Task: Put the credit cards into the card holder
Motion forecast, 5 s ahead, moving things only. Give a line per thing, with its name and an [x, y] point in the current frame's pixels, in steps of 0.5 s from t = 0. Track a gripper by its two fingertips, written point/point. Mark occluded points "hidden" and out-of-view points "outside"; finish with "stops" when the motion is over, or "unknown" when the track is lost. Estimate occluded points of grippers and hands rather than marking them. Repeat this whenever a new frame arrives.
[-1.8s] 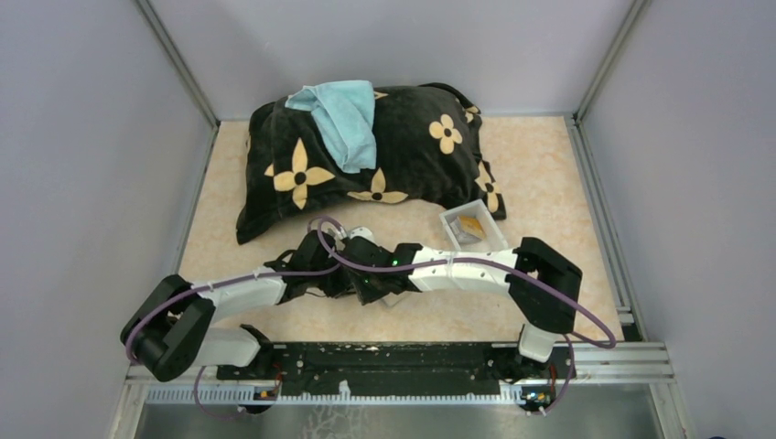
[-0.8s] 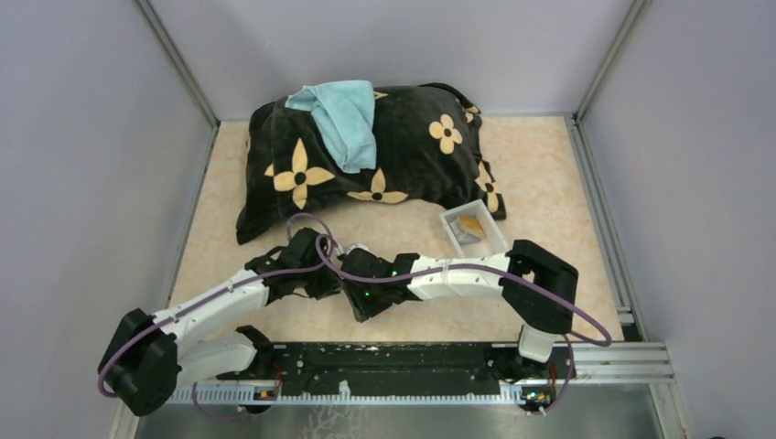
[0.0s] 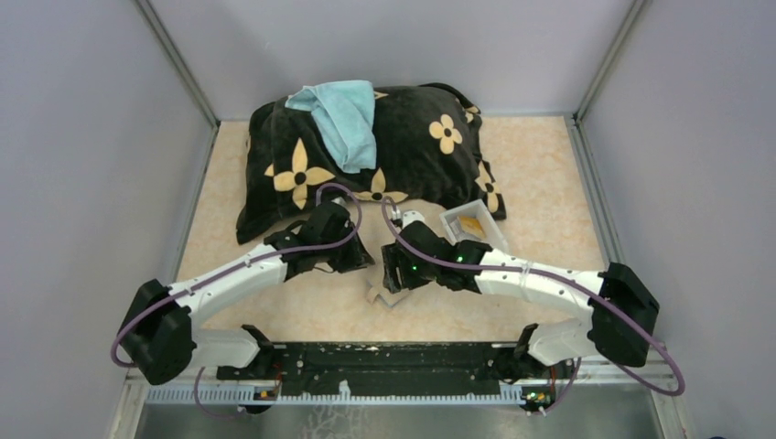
robot's left gripper: [367, 264]/[373, 261] [375, 272]/[381, 270] [370, 289]/[376, 287] [368, 300]/[373, 298] [368, 300]/[374, 298] [369, 299]/[375, 298] [365, 273]/[377, 270] [347, 277]/[358, 271] [328, 292]/[339, 284] [330, 293]/[340, 284] [342, 295]/[352, 286]
robot's right gripper: [385, 282]/[406, 275] [395, 279]/[415, 275] [395, 285]/[413, 282] [389, 287]/[407, 285] [385, 290]/[398, 288] [390, 295]/[392, 295] [404, 264]/[407, 263] [406, 257]/[409, 256] [400, 278]/[402, 276] [382, 303]/[395, 291] [386, 289]/[402, 278]

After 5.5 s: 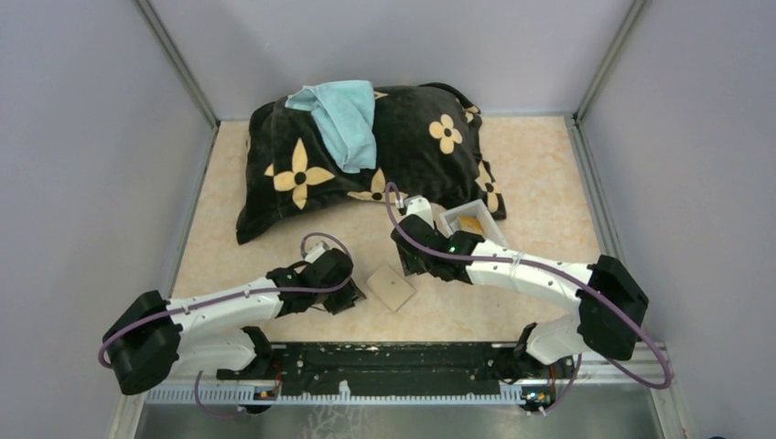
robot's left gripper: [354, 302]/[364, 295] [363, 300]/[372, 294] [366, 301]/[376, 294] [368, 300]/[378, 293] [371, 298]/[381, 291] [378, 293]/[388, 286] [383, 289]/[392, 283] stops
robot's right gripper: [407, 260]/[424, 254] [403, 261]/[418, 256] [406, 265]/[418, 261] [408, 265]/[415, 263] [410, 265]/[411, 264] [411, 269]/[411, 268] [408, 273]/[409, 273] [408, 276]/[409, 276] [404, 277]/[406, 277] stops

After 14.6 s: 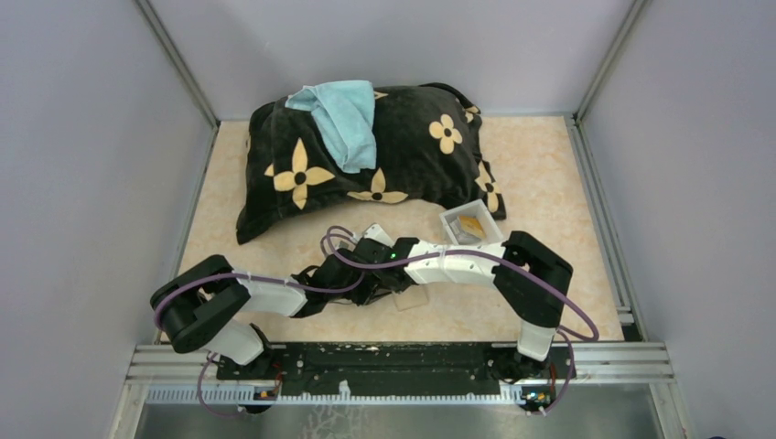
beige card holder: [409, 290] [409, 290] [409, 290] [410, 290] [410, 290] [411, 291] [412, 292] [414, 293] [419, 296] [430, 308] [428, 309]
robot's left gripper: [390, 290]/[392, 288] [391, 290]/[392, 288] [391, 290]/[393, 288] [393, 290]/[394, 288] [393, 290]/[395, 288] [393, 290]/[395, 288] [395, 291]/[397, 289] [387, 296]/[395, 290] [386, 302]/[392, 299] [396, 304]/[399, 303] [389, 325]/[391, 324]
robot's right gripper: [407, 277]/[408, 277] [412, 278]/[413, 278] [412, 279]/[413, 278] [412, 279]/[413, 279] [414, 281]/[415, 280] [414, 282]/[415, 282] [416, 287]/[417, 286] [416, 290]/[417, 289] [425, 294]/[427, 293] [434, 299]/[435, 298] [428, 298]/[428, 297]

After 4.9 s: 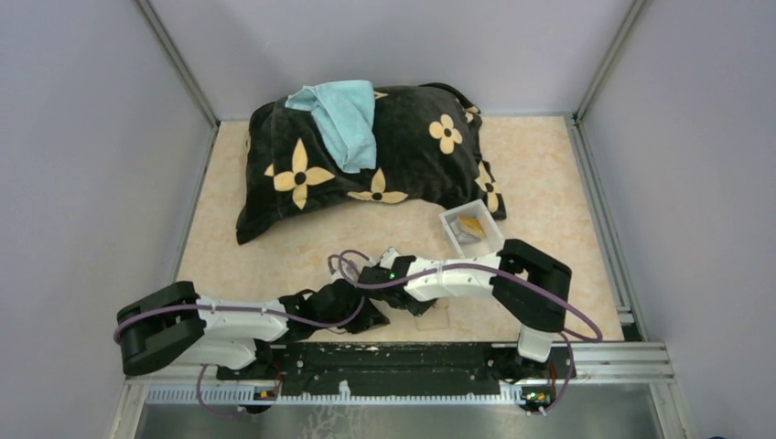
beige card holder: [430, 310] [410, 302] [382, 283] [367, 270] [369, 270] stops
robot's left gripper: [388, 321]/[389, 321] [394, 329]/[396, 328] [377, 316]/[381, 313] [357, 302]/[365, 294] [342, 288]/[352, 278] [353, 280]/[363, 271] [354, 282]/[362, 273] stops
robot's right gripper: [431, 300]/[432, 299] [404, 289]/[405, 288] [369, 265]/[369, 264] [364, 260]/[364, 259] [365, 260]/[366, 259] [367, 260]/[369, 258] [371, 261]/[374, 259] stops

